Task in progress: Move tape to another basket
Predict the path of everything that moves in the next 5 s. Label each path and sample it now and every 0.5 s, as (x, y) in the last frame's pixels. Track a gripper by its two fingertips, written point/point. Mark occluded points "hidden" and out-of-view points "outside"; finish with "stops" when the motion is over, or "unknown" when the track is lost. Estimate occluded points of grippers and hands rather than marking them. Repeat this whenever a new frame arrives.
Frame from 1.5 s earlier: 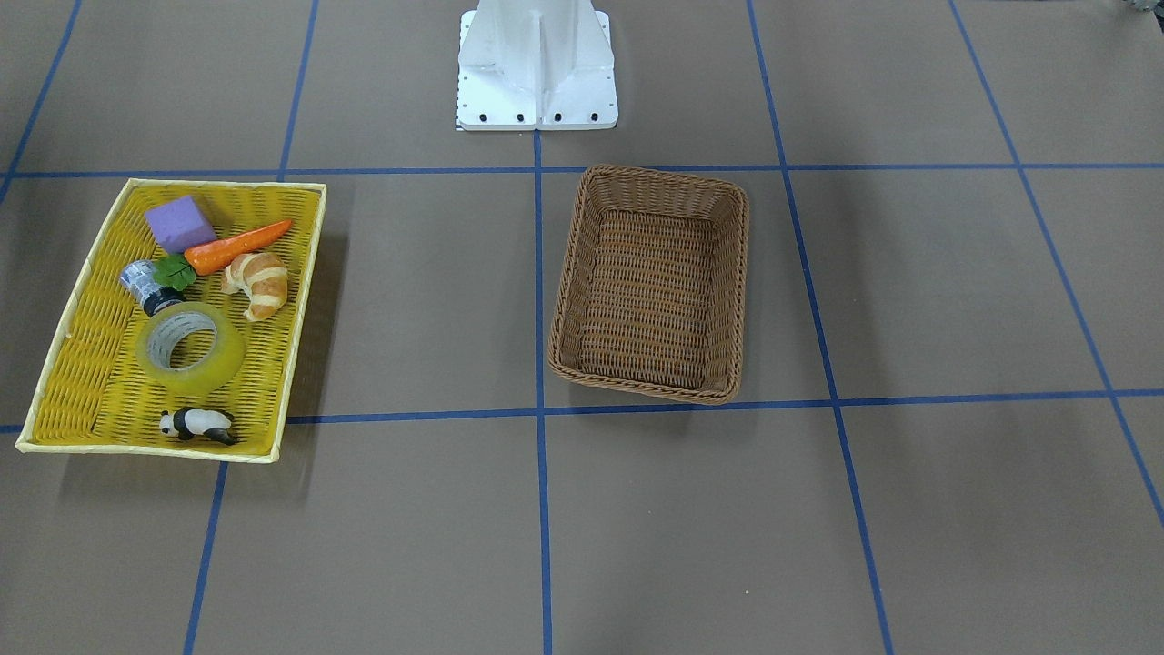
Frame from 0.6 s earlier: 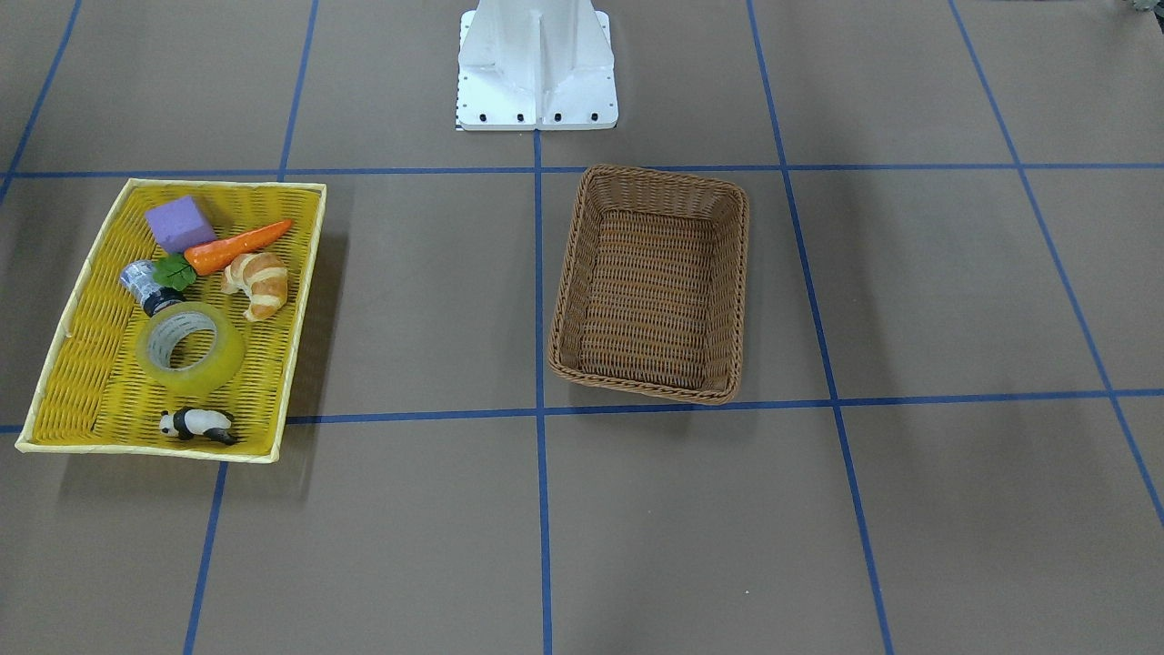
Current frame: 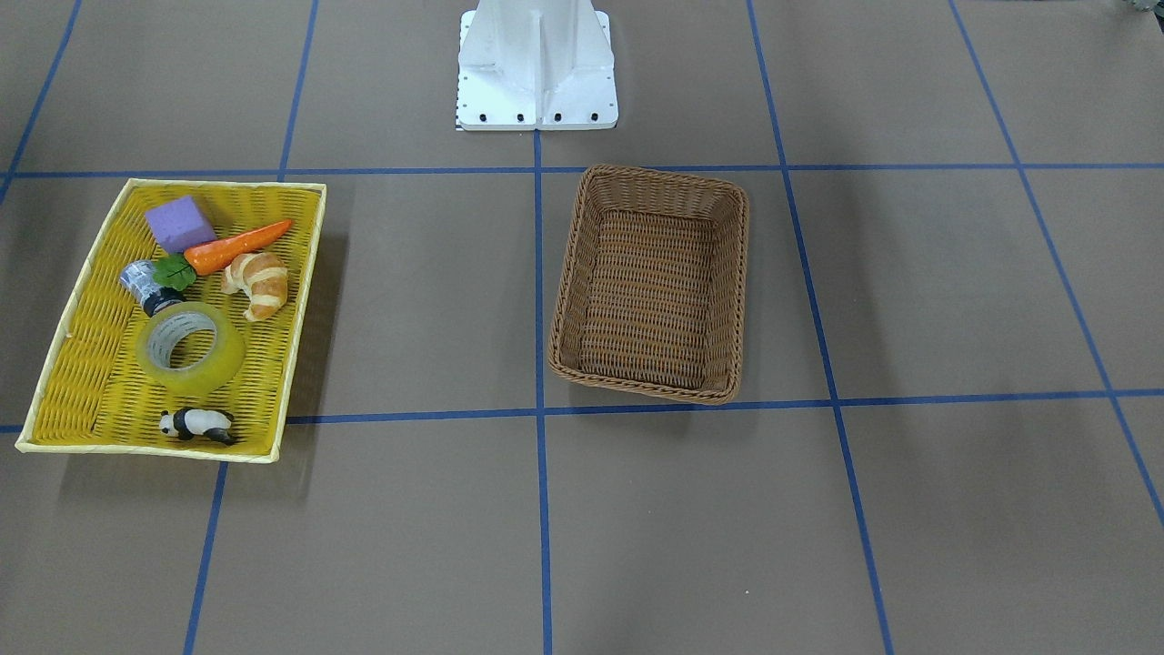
yellow tape roll: (193, 348) (193, 348) (193, 348) (193, 348) (193, 348) (193, 348) (193, 348) (193, 348) (188, 347) (164, 346) (174, 345)
robot's right gripper: outside outside outside outside (51, 313)/outside (100, 327)/(35, 371) (152, 340)/(86, 378) (176, 345)/(111, 380) (175, 350)/(127, 376) (148, 359)/(133, 368) (113, 361)/(97, 369)

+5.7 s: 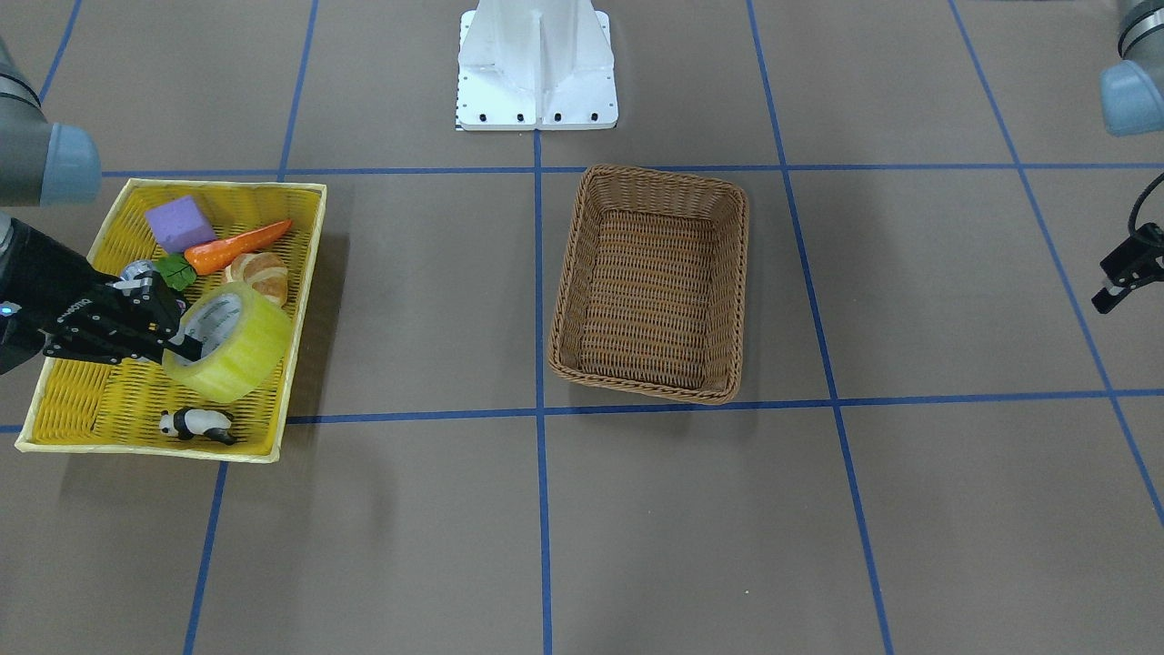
yellow tape roll: (229, 342) (308, 296) (387, 251) (458, 202) (498, 145) (524, 109) (537, 92) (549, 76) stops
robot's left gripper: outside/(1101, 306) (1045, 325)/(999, 314) (927, 295)/(905, 279) (821, 244)/(817, 223) (715, 179)/(721, 135) (651, 130)/(669, 78) (611, 113)/(628, 62) (588, 103)/(604, 54) (578, 97)/(593, 49) (570, 96)/(581, 57) (569, 95)/(577, 67)
robot's right gripper: (196, 358)/(181, 365) (279, 335)/(266, 342) (378, 289)/(368, 297) (440, 223)/(432, 233) (490, 171)/(483, 183) (509, 133)/(504, 146) (529, 113)/(523, 127) (535, 108)/(530, 122) stops

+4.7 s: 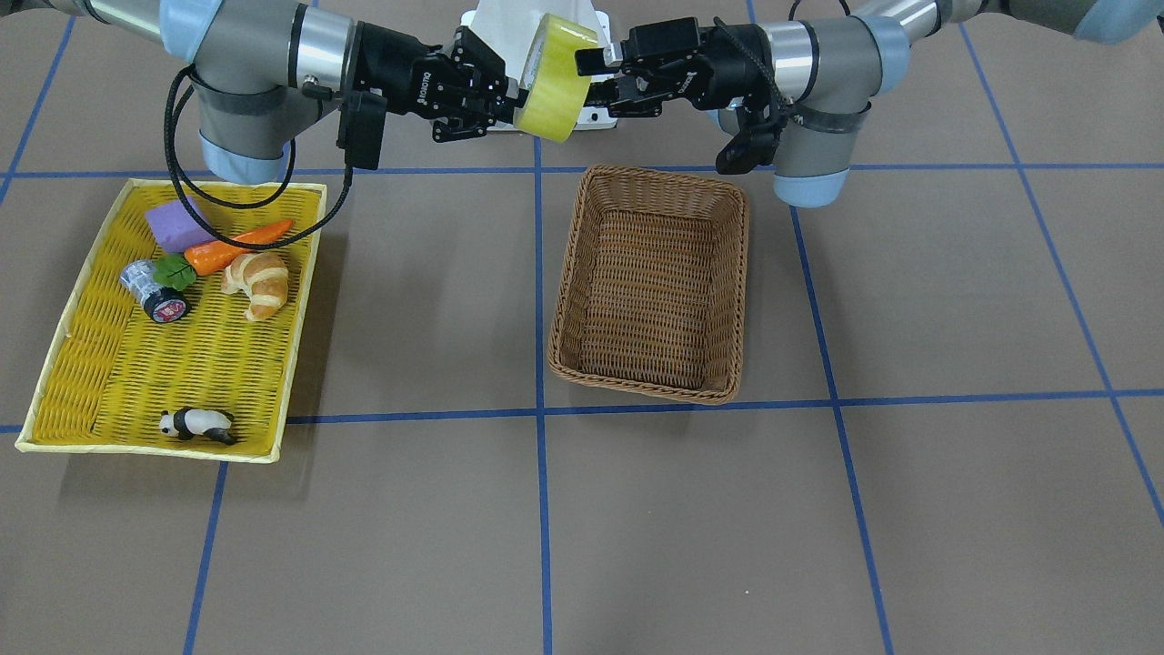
yellow tape roll: (557, 78) (559, 79) (562, 80) (567, 78) (567, 84) (566, 89) (582, 118) (604, 157) (629, 195) (661, 230) (682, 262)
robot's left gripper: (569, 96)/(577, 64) (570, 97)/(577, 68) (570, 97)/(576, 74) (569, 92)/(573, 73) (570, 86)/(573, 75) (572, 86)/(575, 75) (584, 94)/(587, 83) (612, 130)/(614, 119) (624, 190)/(618, 180) (655, 229)/(645, 220) (669, 257)/(656, 250)
robot's right gripper: (542, 107)/(536, 121) (543, 108)/(537, 121) (549, 109)/(543, 122) (554, 107)/(549, 120) (553, 99)/(539, 129) (545, 84)/(522, 134) (499, 120)/(476, 167) (379, 191)/(352, 237) (218, 299)/(177, 346) (86, 367)/(18, 413) (19, 397)/outside

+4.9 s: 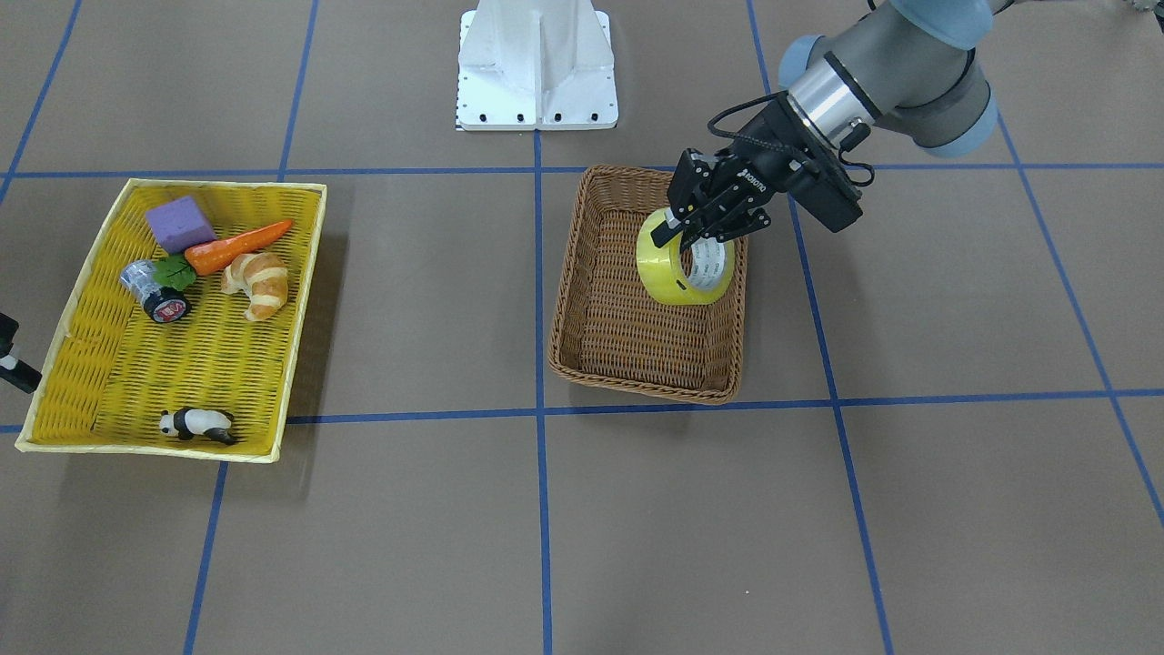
yellow tape roll: (686, 257) (669, 276) (662, 270) (654, 269) stops
robot's left gripper: (669, 249)/(657, 241) (653, 270)/(640, 265) (636, 266)/(622, 262) (664, 241)/(624, 233) (750, 192)/(677, 181) (922, 205)/(840, 200) outside/(1075, 223) outside outside outside outside
robot's right gripper: (32, 392)/outside outside outside outside outside outside outside outside outside stops

